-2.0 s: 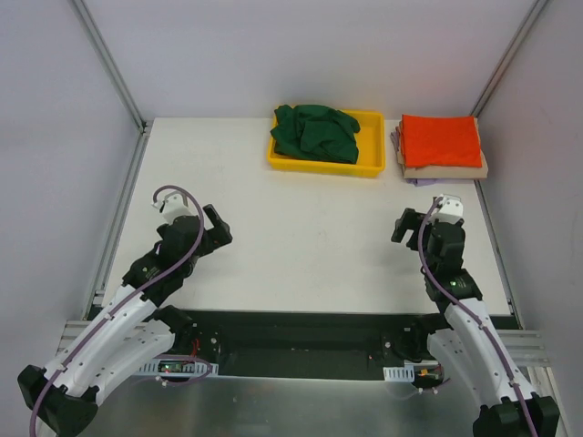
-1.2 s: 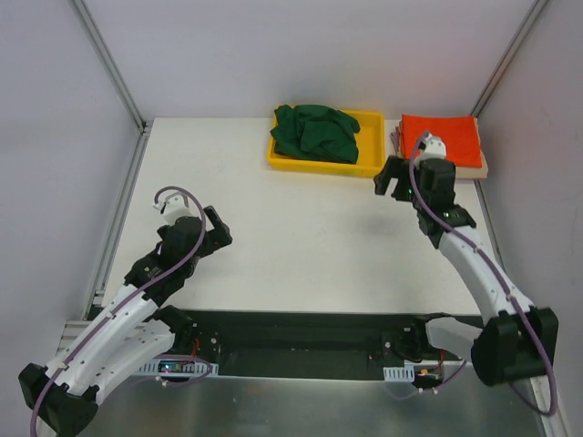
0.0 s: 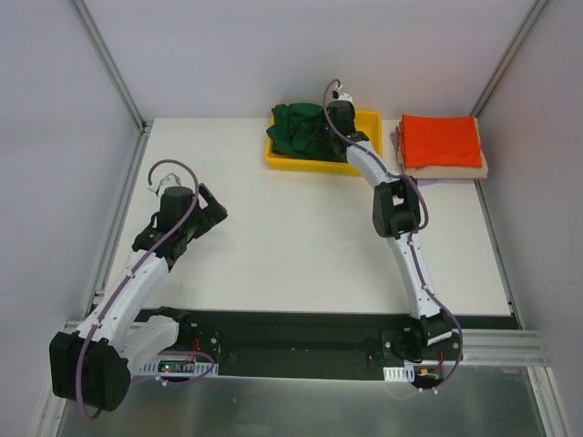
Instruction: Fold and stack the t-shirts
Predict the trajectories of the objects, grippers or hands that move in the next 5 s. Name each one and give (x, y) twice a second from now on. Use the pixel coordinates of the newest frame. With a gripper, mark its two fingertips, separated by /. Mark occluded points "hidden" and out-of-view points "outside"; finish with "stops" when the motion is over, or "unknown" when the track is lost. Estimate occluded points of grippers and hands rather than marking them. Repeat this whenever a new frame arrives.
green t-shirt: (309, 133) (301, 117) (291, 141) (297, 209) (315, 244) (315, 244) (309, 245) (298, 248) (291, 249) stops
robot's left gripper: (198, 226)/(224, 209) (207, 238)/(232, 222) (210, 245)/(234, 230) (214, 252)/(237, 237) (225, 268)/(247, 253) (239, 265)/(253, 256) (244, 246)/(245, 246) (209, 230)/(210, 229) (206, 237)/(207, 236) stops
robot's right gripper: (314, 130)/(314, 130) (293, 67)/(293, 67) (274, 26)/(274, 26) (330, 124)/(330, 124) (379, 231)/(409, 235) (393, 235)/(424, 243) (369, 246)/(398, 246) (333, 262)/(361, 256) (339, 246)/(362, 246) (352, 244)/(363, 245) (361, 242)/(361, 242)

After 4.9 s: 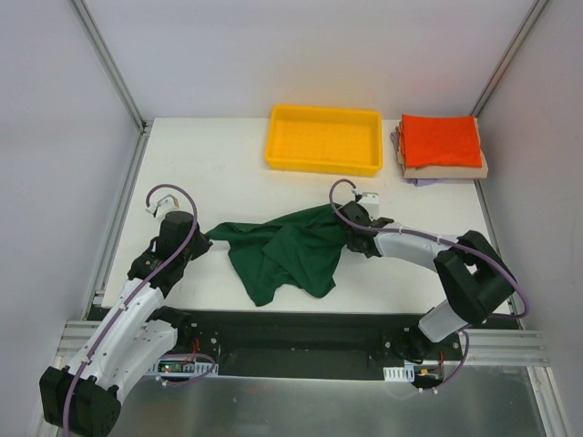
green t-shirt: (291, 249) (285, 244) (278, 203) (300, 211) (258, 242) (293, 262) (290, 283) (290, 284) (290, 270) (290, 258) (293, 245)
robot's left gripper: (205, 238)/(206, 237) (197, 219)/(198, 219) (150, 139)/(151, 138) (40, 132)/(41, 132) (78, 5)/(80, 5) (219, 144)/(243, 149) (203, 161)/(236, 158) (213, 221)/(241, 208) (217, 205)/(241, 190) (220, 189)/(242, 174) (225, 176)/(246, 161)
robot's right gripper: (360, 243)/(362, 243) (382, 214)/(382, 214) (436, 147)/(436, 147) (553, 163)/(553, 163) (520, 129)/(520, 129) (399, 188)/(401, 188) (374, 189)/(405, 190) (357, 227)/(383, 234) (358, 202)/(381, 211) (360, 188)/(383, 198) (365, 172)/(387, 181)

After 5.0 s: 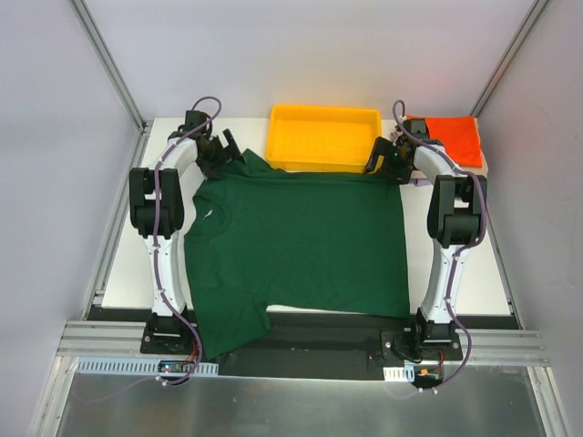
green t-shirt: (293, 244) (293, 244) (294, 241) (295, 234) (295, 234) (295, 234) (296, 233) (296, 231) stops
robot's left gripper: (224, 176)/(246, 161) (213, 214)/(238, 199) (219, 217)/(243, 202) (219, 206)/(244, 192) (215, 281)/(246, 271) (209, 321)/(224, 315) (217, 324)/(219, 324) (238, 297)/(239, 297) (245, 263)/(246, 263) stops
robot's right gripper: (366, 172)/(388, 181) (360, 211)/(386, 217) (364, 211)/(389, 219) (369, 203)/(394, 211) (381, 227)/(408, 236) (382, 230)/(409, 239) (384, 232)/(412, 241) (396, 242)/(424, 258) (388, 274)/(410, 296) (391, 283)/(402, 296) (397, 288)/(398, 289)

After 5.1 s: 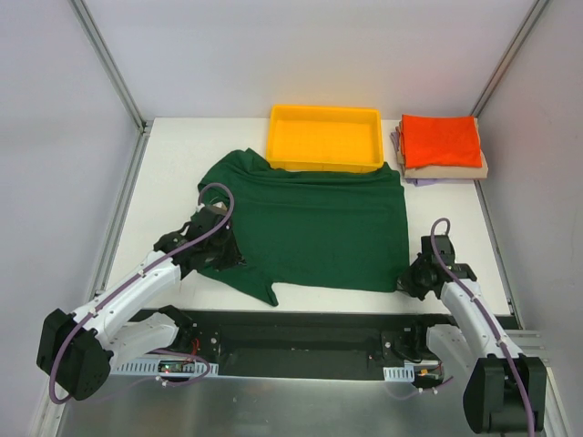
green t-shirt: (298, 229) (299, 233) (299, 238) (300, 238) (299, 224) (299, 219) (300, 216) (300, 216) (300, 216) (300, 224) (301, 239)
robot's left gripper: (243, 261)/(245, 261) (237, 274)/(238, 274) (230, 301)/(231, 301) (231, 272)/(232, 272) (219, 230)/(220, 229) (220, 204)/(221, 204) (222, 192)/(223, 192) (206, 183)/(234, 175) (215, 227)/(241, 214) (216, 261)/(240, 245) (205, 282)/(228, 262)
robot's right gripper: (398, 287)/(398, 287) (402, 285)/(402, 285) (403, 299)/(403, 299) (402, 291)/(402, 291) (401, 255)/(401, 255) (402, 239)/(402, 239) (403, 237)/(403, 237) (397, 208)/(420, 222) (367, 234)/(393, 245) (369, 248)/(395, 259) (369, 262)/(397, 271)

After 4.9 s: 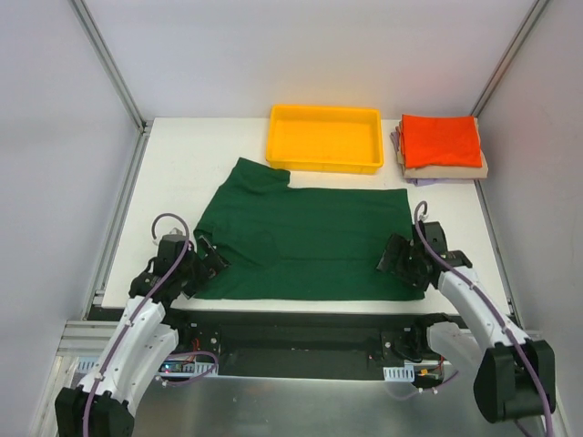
robot's left gripper: (206, 283)/(229, 263) (214, 257)/(236, 238) (215, 271)/(237, 253) (214, 270)/(236, 253) (209, 277)/(232, 259) (209, 284)/(230, 264) (209, 290)/(230, 269) (210, 252)/(234, 234) (225, 215)/(238, 209) (230, 221)/(235, 219) (235, 220)/(236, 220)
robot's right gripper: (376, 268)/(403, 281) (296, 235)/(323, 230) (261, 230)/(275, 227) (266, 238)/(267, 237) (277, 231)/(277, 231) (282, 238)/(285, 238) (280, 224)/(309, 216) (350, 243)/(381, 247) (364, 258)/(394, 264) stops

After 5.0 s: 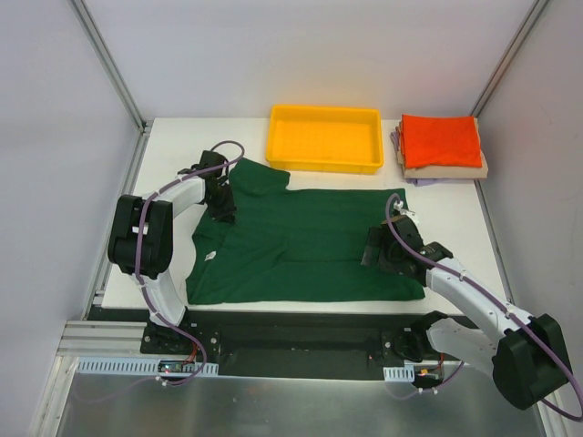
robot's left gripper: (235, 220)/(236, 220) (231, 209)/(232, 209) (212, 193)/(241, 186) (223, 141)/(246, 133) (237, 155)/(252, 147) (241, 159)/(252, 156) (242, 160)/(244, 160) stops
robot's right gripper: (365, 259)/(394, 266) (367, 259)/(397, 266) (375, 238)/(406, 245) (374, 235)/(404, 243) (373, 242)/(403, 250) (374, 243)/(404, 251) (374, 242)/(404, 250) (383, 208)/(413, 218) (393, 175)/(412, 183) (395, 182)/(411, 189) (397, 187)/(407, 191)

